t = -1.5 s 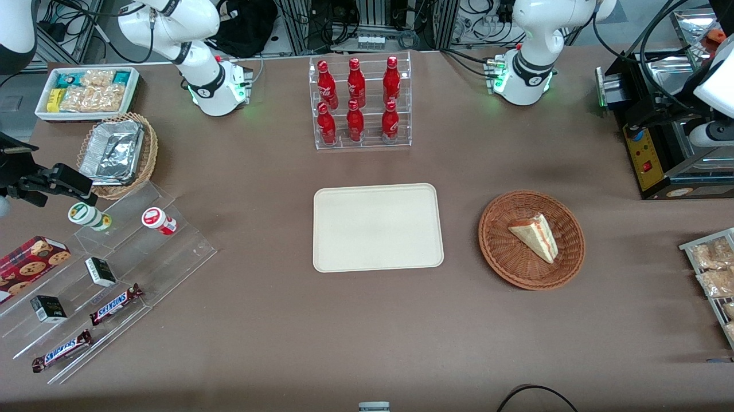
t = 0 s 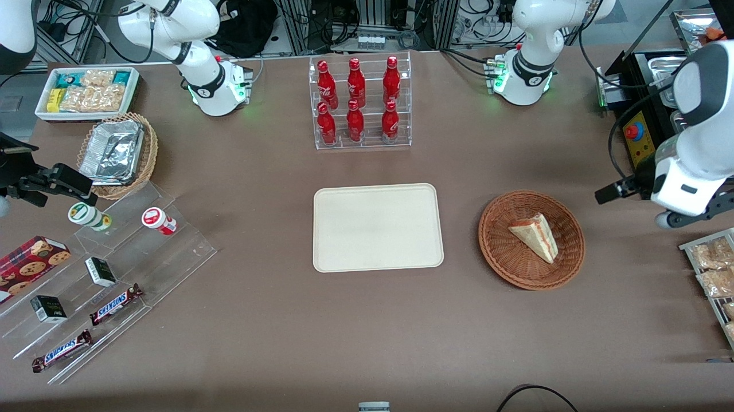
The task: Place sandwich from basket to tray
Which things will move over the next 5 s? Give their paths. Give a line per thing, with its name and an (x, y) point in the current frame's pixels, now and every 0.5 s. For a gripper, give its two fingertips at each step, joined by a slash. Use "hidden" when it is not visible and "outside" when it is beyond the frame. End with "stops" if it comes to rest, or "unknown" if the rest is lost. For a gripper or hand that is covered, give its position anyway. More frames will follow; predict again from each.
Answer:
triangular sandwich: (536, 236) (536, 236) (536, 236) (536, 236) (536, 236) (536, 236) (541, 238) (528, 239) (475, 234) (422, 230) (388, 229)
gripper: (600, 199)/(638, 185) (583, 216)/(614, 196) (550, 230)/(572, 205) (537, 232)/(553, 206) (534, 231)/(550, 206) (527, 241)/(542, 217) (531, 237)/(536, 228) (554, 229)/(557, 224) (488, 207)/(493, 204) (412, 202)/(417, 200) (382, 210)/(386, 209)

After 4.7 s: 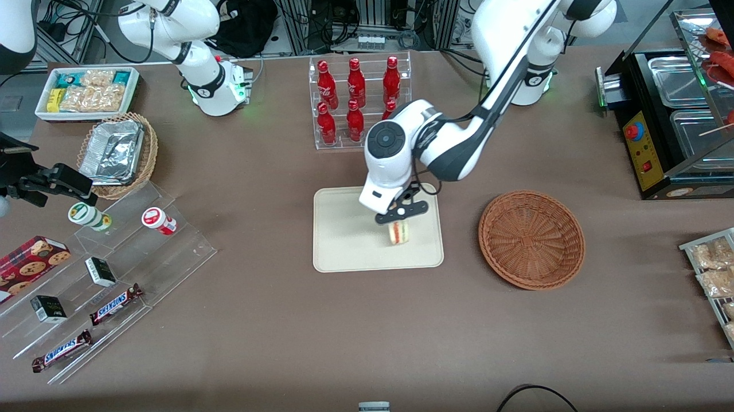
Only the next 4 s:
triangular sandwich: (398, 228) (383, 230) (381, 226) (378, 221) stops
gripper: (393, 206)/(398, 204) (380, 211)/(384, 209) (376, 207)/(381, 205) (362, 210)/(388, 205) (383, 204)/(416, 190) (498, 185)/(534, 162) (589, 153)/(633, 136) (617, 139)/(665, 131) (625, 148)/(675, 143)

